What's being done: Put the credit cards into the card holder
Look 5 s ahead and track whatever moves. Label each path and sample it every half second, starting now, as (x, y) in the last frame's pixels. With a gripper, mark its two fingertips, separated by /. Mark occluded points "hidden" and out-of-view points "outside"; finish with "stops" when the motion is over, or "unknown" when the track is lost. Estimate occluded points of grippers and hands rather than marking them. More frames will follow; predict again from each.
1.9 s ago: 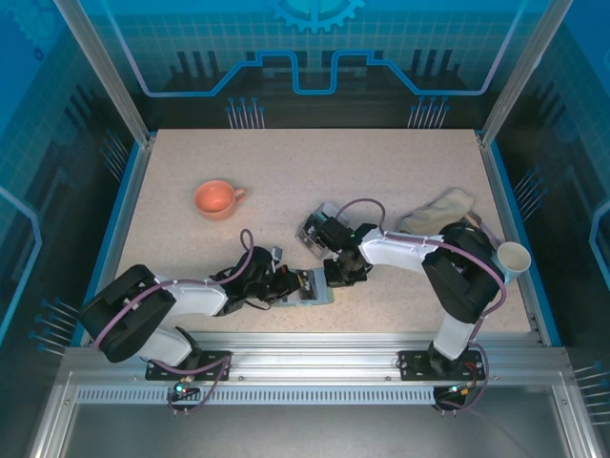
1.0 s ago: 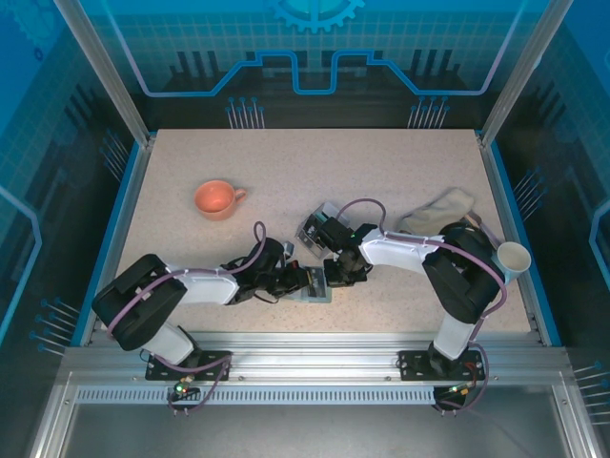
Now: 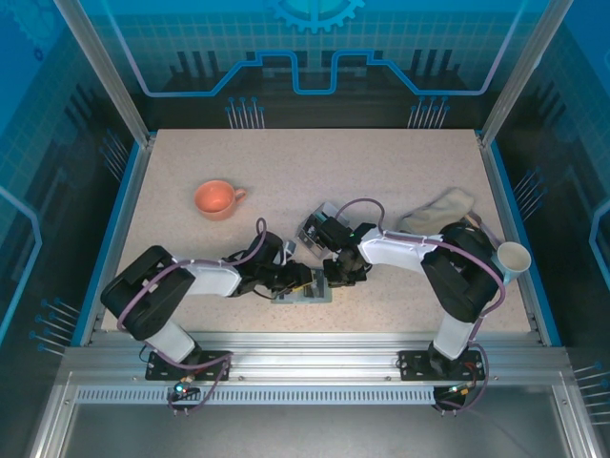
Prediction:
black VIP credit card: (315, 230) (315, 230) (315, 230) (315, 230) (315, 230) (315, 219) (314, 209) (312, 199) (314, 205) (316, 212) (318, 218)
robot's left gripper: (307, 284)/(313, 281) (290, 279)/(304, 272) (268, 267)/(282, 257) (269, 267)/(284, 257) (269, 268)/(284, 257) (271, 267)/(285, 256) (284, 237)/(295, 222) (299, 208)/(303, 200) (301, 200)/(301, 200) (301, 209)/(301, 209) (310, 216)/(310, 216)
robot's right gripper: (335, 285)/(339, 284) (335, 270)/(348, 269) (316, 222)/(331, 219) (313, 220)/(323, 217) (315, 225)/(322, 223) (317, 218)/(317, 218) (330, 208)/(330, 208) (325, 201)/(325, 201) (327, 201)/(329, 202) (340, 203)/(354, 205) (320, 220)/(328, 217)

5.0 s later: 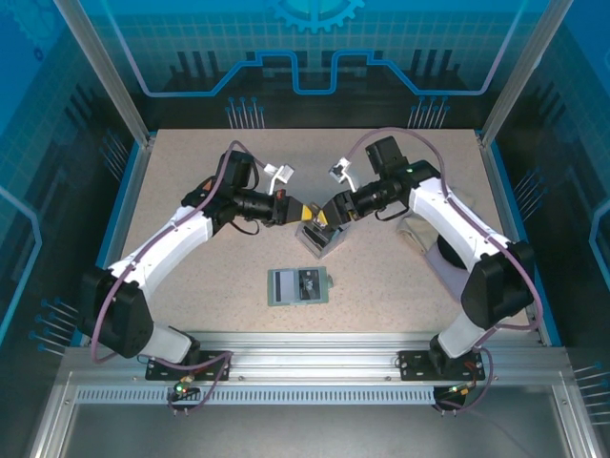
black VIP credit card: (318, 218) (318, 222) (319, 217) (317, 205) (313, 196) (314, 197) (315, 197) (315, 197) (315, 196) (313, 193) (312, 190)
robot's left gripper: (310, 216)/(310, 216) (308, 218)/(308, 218) (299, 215)/(308, 208) (309, 209)/(313, 199) (314, 201)/(314, 200) (314, 202)/(314, 201) (314, 202)/(314, 200) (313, 201)/(313, 199) (312, 199)/(312, 198) (310, 196)/(310, 196) (309, 194)/(309, 194)
robot's right gripper: (320, 220)/(328, 216) (322, 220)/(323, 220) (323, 216)/(323, 216) (322, 201)/(322, 201) (318, 194)/(321, 195) (320, 196)/(322, 197) (321, 197)/(324, 198) (323, 198)/(325, 199) (326, 198)/(327, 199) (322, 195)/(327, 198) (318, 191)/(323, 195)

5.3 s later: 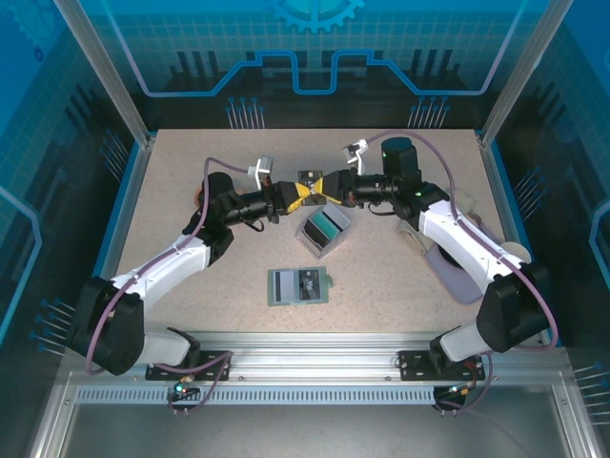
black VIP credit card: (312, 188) (314, 189) (319, 192) (321, 192) (328, 194) (337, 209) (338, 222) (318, 211) (315, 213) (316, 211) (316, 208)
robot's left gripper: (309, 192)/(309, 192) (311, 194)/(311, 192) (312, 195)/(312, 193) (312, 195)/(312, 194) (312, 196)/(312, 194) (300, 210)/(307, 197) (293, 229)/(305, 214) (305, 211)/(310, 197) (312, 206)/(314, 199) (313, 202)/(313, 202) (313, 201)/(313, 200)
robot's right gripper: (315, 189)/(318, 192) (316, 192)/(317, 193) (323, 194)/(325, 195) (326, 195)/(328, 196) (330, 196)/(330, 196) (345, 208)/(345, 208) (346, 226)/(346, 226) (326, 213)/(326, 213) (322, 212)/(322, 212) stops

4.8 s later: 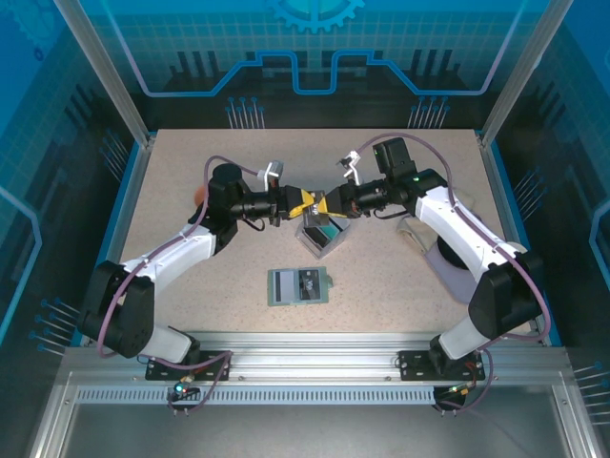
black VIP credit card: (316, 209) (317, 208) (318, 207) (318, 206) (319, 204) (320, 203) (321, 203) (323, 203) (326, 199) (325, 206) (324, 212)
robot's right gripper: (320, 210)/(322, 211) (324, 208)/(326, 210) (323, 206)/(328, 210) (314, 207)/(318, 210) (318, 206)/(321, 207) (320, 204)/(323, 206) (323, 203)/(326, 205) (326, 203)/(329, 206) (333, 209)/(336, 211) (345, 197)/(357, 204) (321, 207)/(328, 211)

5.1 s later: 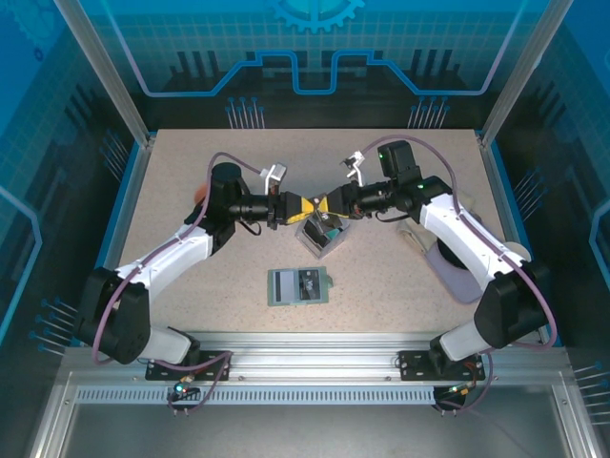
black VIP credit card: (324, 213) (324, 213) (323, 213) (323, 214) (324, 214) (356, 252) (407, 297) (416, 306) (400, 298) (383, 290) (382, 290)
robot's left gripper: (313, 210)/(313, 209) (313, 207)/(314, 205) (313, 207)/(313, 206) (313, 210)/(314, 207) (313, 209)/(314, 207) (314, 209)/(314, 207) (313, 211)/(313, 210) (302, 224)/(307, 219) (297, 228)/(307, 221) stops
robot's right gripper: (321, 209)/(324, 210) (323, 206)/(325, 207) (322, 207)/(329, 211) (325, 209)/(327, 210) (327, 208)/(329, 210) (331, 210)/(333, 212) (353, 228)/(361, 232) (404, 286)/(424, 294) (404, 295)/(422, 306) (361, 279)/(376, 284) (372, 278)/(405, 288)

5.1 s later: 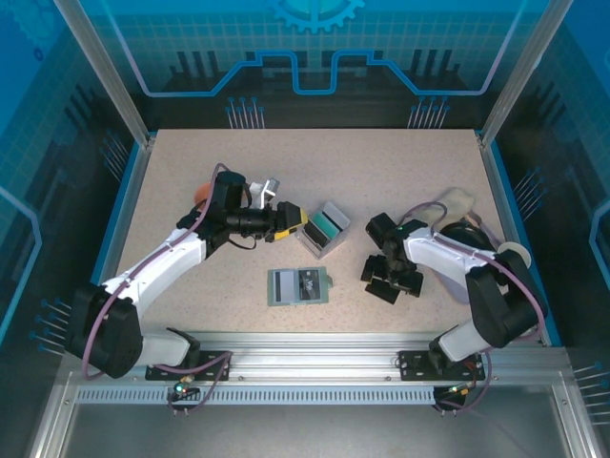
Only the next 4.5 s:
black VIP credit card: (382, 290) (381, 291) (381, 291) (400, 296) (411, 298) (390, 290) (369, 282) (356, 281) (353, 288) (350, 292)
robot's right gripper: (373, 282)/(406, 292) (367, 284)/(398, 295) (368, 284)/(396, 294) (381, 279)/(413, 293) (383, 285)/(412, 301) (330, 270)/(360, 271) (348, 256)/(375, 257) (342, 265)/(366, 264) (342, 291)/(368, 286) (342, 298)/(363, 289)

